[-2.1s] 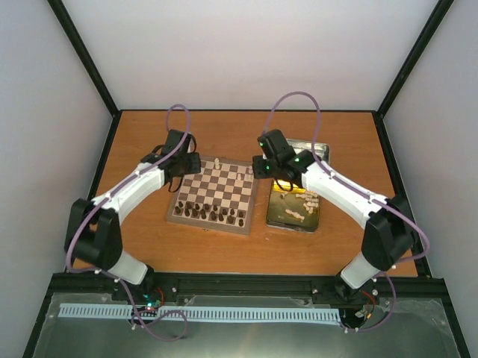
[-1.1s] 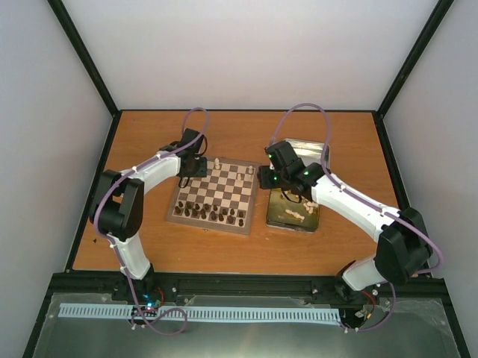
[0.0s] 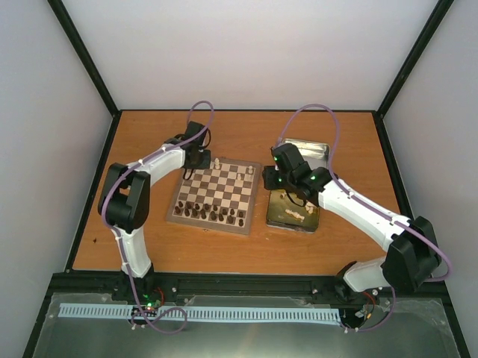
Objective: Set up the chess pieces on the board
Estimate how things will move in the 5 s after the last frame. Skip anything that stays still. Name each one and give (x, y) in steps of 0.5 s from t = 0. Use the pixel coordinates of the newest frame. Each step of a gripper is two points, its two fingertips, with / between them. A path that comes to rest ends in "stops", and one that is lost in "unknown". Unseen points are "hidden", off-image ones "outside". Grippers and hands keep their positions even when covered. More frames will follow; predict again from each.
white chess pawn: (282, 196) (282, 196) (282, 196) (282, 196) hidden hidden hidden hidden hidden (244, 174) (241, 178)
left gripper: (202, 161)/(202, 166) (202, 160)/(202, 164) (202, 157)/(202, 163) (201, 151)/(201, 159) (204, 160)/(201, 169) (205, 162)/(202, 170) (206, 163)/(203, 172) (207, 165)/(204, 173) (216, 165)/(213, 171) (227, 164)/(226, 168) (236, 170)/(234, 173)
right gripper: (267, 176)/(268, 186) (267, 176)/(268, 186) (268, 177)/(269, 187) (272, 180)/(272, 189) (281, 191)/(281, 199) (281, 192)/(281, 199) (281, 194)/(281, 200) (281, 195)/(281, 200) (269, 188)/(268, 192) (253, 179)/(252, 183) (242, 179)/(240, 182)

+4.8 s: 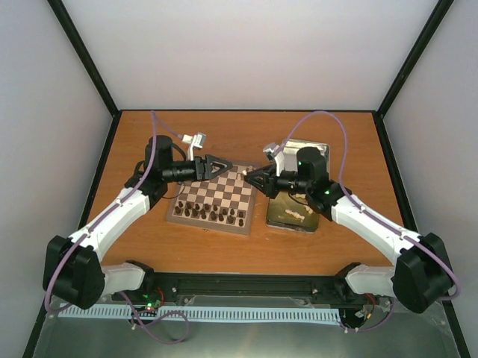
white chess pawn: (244, 174) (237, 182) (233, 180) (230, 179) hidden hidden hidden hidden hidden hidden hidden
left gripper: (232, 164)/(232, 167) (239, 175)/(237, 180) (235, 174)/(233, 178) (230, 173)/(229, 176) (204, 176)/(204, 180) (194, 171)/(193, 175) (192, 168)/(192, 173) (192, 165)/(192, 172) (192, 163)/(191, 171) (191, 161)/(190, 171) (191, 159)/(190, 170)
right gripper: (246, 175)/(244, 178) (238, 183)/(236, 186) (241, 180)/(236, 186) (246, 176)/(235, 186) (252, 183)/(247, 188) (256, 189)/(253, 192) (260, 191)/(258, 195) (266, 193)/(265, 196) (272, 194)/(271, 198) (278, 195)/(277, 200) (284, 197)/(283, 202)

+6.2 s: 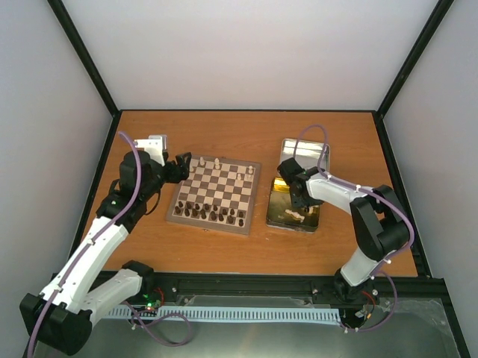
left gripper: (190, 154)/(188, 169) (190, 154)/(188, 169) (190, 154)/(187, 169) (191, 155)/(188, 170) (193, 157)/(190, 172) (193, 158)/(190, 172) (191, 158)/(188, 172) (187, 159)/(183, 173) (181, 156)/(180, 171) stops
right gripper: (297, 200)/(297, 207) (296, 202)/(296, 208) (292, 195)/(292, 202) (290, 190)/(290, 197) (293, 195)/(293, 201) (295, 196)/(295, 201) (289, 188)/(289, 193) (275, 173)/(275, 177) (245, 164)/(245, 168) (238, 165)/(238, 170) (240, 166)/(240, 172)

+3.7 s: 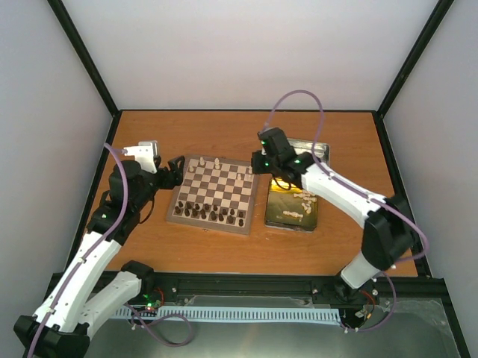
right gripper: (255, 164)/(255, 169) (235, 163)/(235, 168) (240, 167)/(240, 171) (240, 166)/(240, 172) (240, 163)/(240, 170) (251, 161)/(251, 168) (277, 178)/(277, 186) (295, 198)/(295, 205) (296, 203)/(296, 210) (301, 205)/(301, 212) (304, 208)/(304, 213)

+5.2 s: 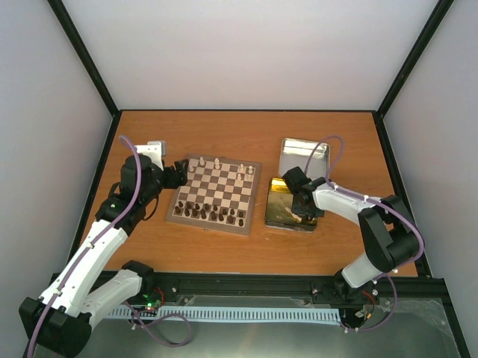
right gripper: (304, 209)/(304, 213) (290, 191)/(290, 195) (251, 178)/(251, 182) (229, 175)/(229, 178) (229, 175)/(229, 179) (229, 173)/(229, 178) (230, 169)/(230, 176) (237, 168)/(237, 175) (286, 195)/(286, 202) (292, 206)/(292, 213) (289, 202)/(289, 207)

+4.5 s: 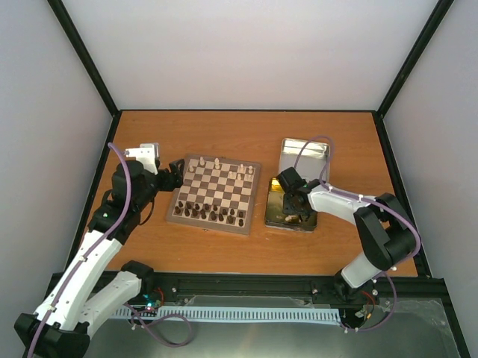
white chess pawn: (294, 214) hidden hidden hidden hidden hidden (227, 186) hidden hidden hidden (229, 181)
left gripper: (184, 160)/(182, 174) (194, 163)/(192, 173) (203, 167)/(202, 172) (213, 173)/(213, 177) (223, 181)/(223, 185) (223, 183)/(221, 189) (210, 180)/(209, 188) (202, 178)/(202, 187) (200, 176)/(200, 186) (205, 175)/(204, 183) (218, 173)/(217, 177)
right gripper: (292, 208)/(292, 214) (289, 202)/(289, 207) (286, 195)/(286, 199) (266, 188)/(266, 192) (239, 181)/(240, 184) (226, 179)/(227, 183) (228, 186)/(228, 190) (227, 193)/(227, 197) (227, 192)/(227, 196) (229, 191)/(229, 194) (230, 180)/(229, 185)

